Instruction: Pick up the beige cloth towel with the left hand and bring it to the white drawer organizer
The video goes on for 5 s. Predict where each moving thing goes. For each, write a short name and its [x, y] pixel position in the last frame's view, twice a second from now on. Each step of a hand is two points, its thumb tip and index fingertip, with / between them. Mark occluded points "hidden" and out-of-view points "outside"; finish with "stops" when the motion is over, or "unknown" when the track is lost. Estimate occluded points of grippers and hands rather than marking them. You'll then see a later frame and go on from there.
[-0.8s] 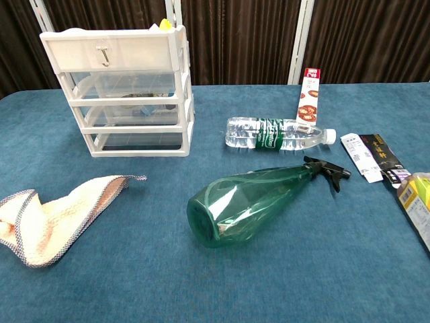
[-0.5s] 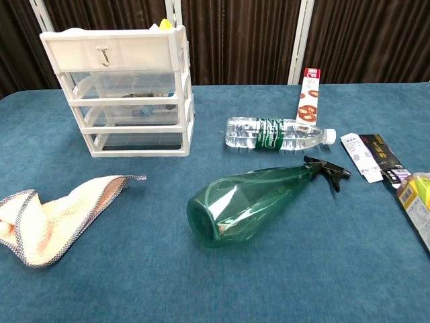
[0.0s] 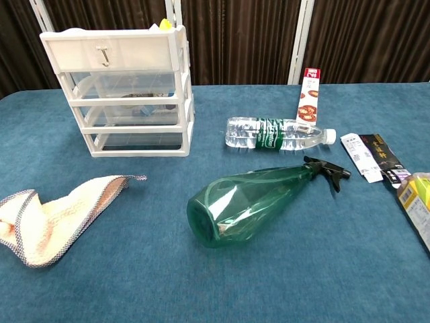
beige cloth towel: [54, 217] [54, 217] [54, 217] [51, 216] [39, 205] [32, 154] [33, 106] [40, 71] [43, 47] [33, 48] [26, 48]
left robot hand: outside outside outside [15, 246]/[58, 193] [15, 218]/[28, 193] [15, 157]/[23, 131] [13, 108]/[21, 76] [21, 70]/[27, 35] [27, 43]/[31, 5] [14, 45]/[17, 7] [7, 47]/[9, 9]

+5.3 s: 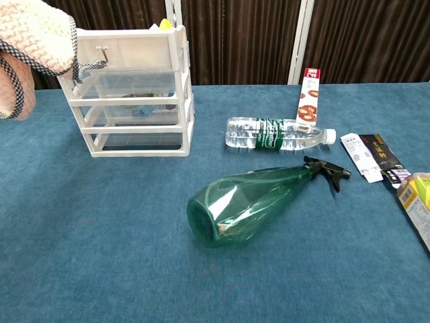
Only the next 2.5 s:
beige cloth towel: [21, 48] [18, 47] [15, 55] [27, 86] [58, 132] [82, 168]

